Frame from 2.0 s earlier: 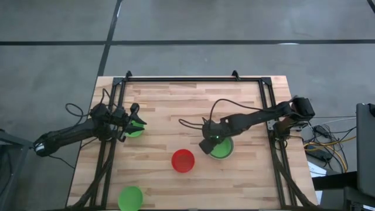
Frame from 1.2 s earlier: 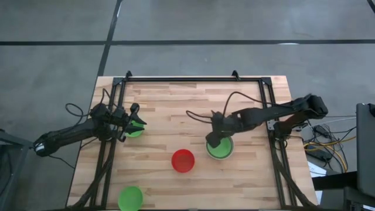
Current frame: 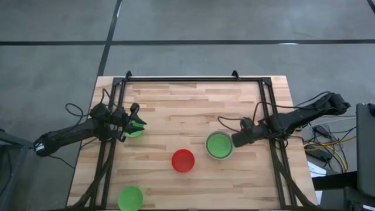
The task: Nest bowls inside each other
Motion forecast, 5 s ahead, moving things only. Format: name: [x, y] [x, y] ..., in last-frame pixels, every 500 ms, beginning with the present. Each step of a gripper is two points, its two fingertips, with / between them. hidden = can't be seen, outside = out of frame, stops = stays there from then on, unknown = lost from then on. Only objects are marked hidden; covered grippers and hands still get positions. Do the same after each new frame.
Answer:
gray bowl: [220, 145] [216, 145] [210, 145] [207, 145] [204, 144] [199, 142] [195, 141] stops
green bowl: [219, 145] [216, 146] [211, 146] [207, 146] [204, 145] [199, 142] [196, 142] stops
robot's right gripper: [238, 141]/[239, 141] [231, 147]/[231, 147] [225, 148]/[225, 148] [222, 146]/[222, 146] [216, 150]/[216, 150] [213, 145]/[213, 145] [210, 143]/[210, 143] [209, 141]/[210, 141] [218, 127]/[218, 127] [230, 113]/[230, 113] [247, 107]/[247, 107]

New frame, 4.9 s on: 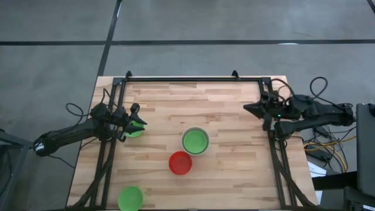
robot's left gripper: [146, 124]/[144, 129] [146, 124]/[144, 129] [146, 124]/[144, 129] [146, 124]/[144, 129] [146, 124]/[144, 129] [146, 124]/[144, 129] [146, 124]/[144, 129] [146, 124]/[144, 129] [146, 124]/[144, 129] [147, 117]/[145, 122] [143, 111]/[143, 115]
robot's right gripper: [243, 107]/[243, 107] [261, 106]/[261, 106] [263, 110]/[263, 110] [252, 118]/[252, 118] [246, 123]/[246, 122] [242, 124]/[242, 124] stops

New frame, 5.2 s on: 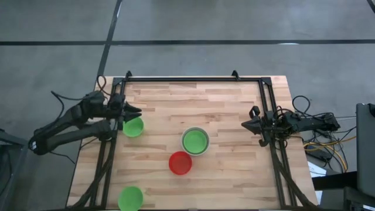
green bowl: [133, 127] [133, 127] [133, 127] [133, 127] [133, 127] [133, 127] [133, 127] [133, 127] [134, 127] [135, 127] [141, 121]
robot's left gripper: [142, 110]/[142, 113] [137, 118]/[138, 120] [128, 121]/[130, 123] [132, 122]/[134, 124] [140, 126]/[142, 127] [143, 126]/[146, 126] [146, 125]/[149, 126] [146, 127]/[150, 128] [148, 128]/[150, 128] [148, 128]/[149, 128] [152, 122]/[152, 122]

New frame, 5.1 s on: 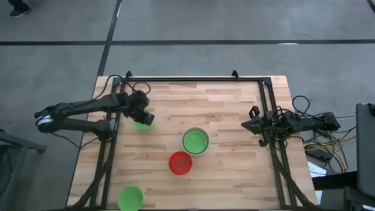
green bowl: [142, 120] [148, 112] [154, 115] [161, 118] [171, 120] [182, 122] [189, 127] [192, 130] [193, 132] [194, 135] [193, 137]
robot's left gripper: [152, 120]/[153, 120] [153, 112]/[154, 113] [157, 112]/[157, 112] [159, 121]/[159, 121] [167, 126]/[167, 127] [178, 128]/[178, 128] [189, 132]/[189, 133] [192, 136]/[192, 136] [195, 139]/[195, 139] [195, 141]/[196, 141] [197, 144]/[197, 145]

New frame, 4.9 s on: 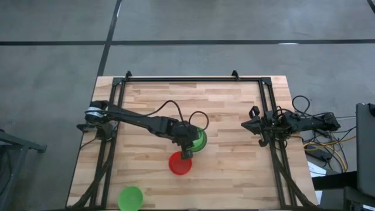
robot's left gripper: [196, 144]/[196, 145] [197, 143]/[197, 146] [197, 142]/[197, 146] [192, 135]/[193, 139] [177, 137]/[177, 141] [150, 149]/[149, 153] [141, 158]/[139, 162] [133, 172]/[131, 176] [131, 183]/[129, 187] [130, 188]/[129, 192] [132, 191]/[131, 195]

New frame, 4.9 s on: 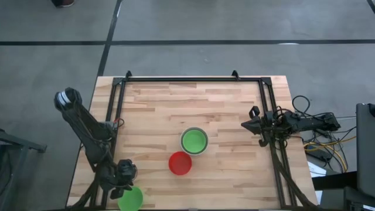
green bowl: [131, 199] [131, 199] [131, 199] [130, 199] [130, 197] [136, 188] [145, 178] [155, 167] [166, 157] [178, 148] [189, 142]
robot's left gripper: [131, 191]/[130, 195] [133, 190]/[132, 194] [133, 191]/[132, 195] [133, 194]/[133, 194] [133, 192]/[133, 192] [139, 183]/[139, 183] [148, 171]/[148, 171] [158, 157]/[158, 157] [167, 148]/[167, 148] [180, 139]/[180, 139] [188, 131]/[188, 131]

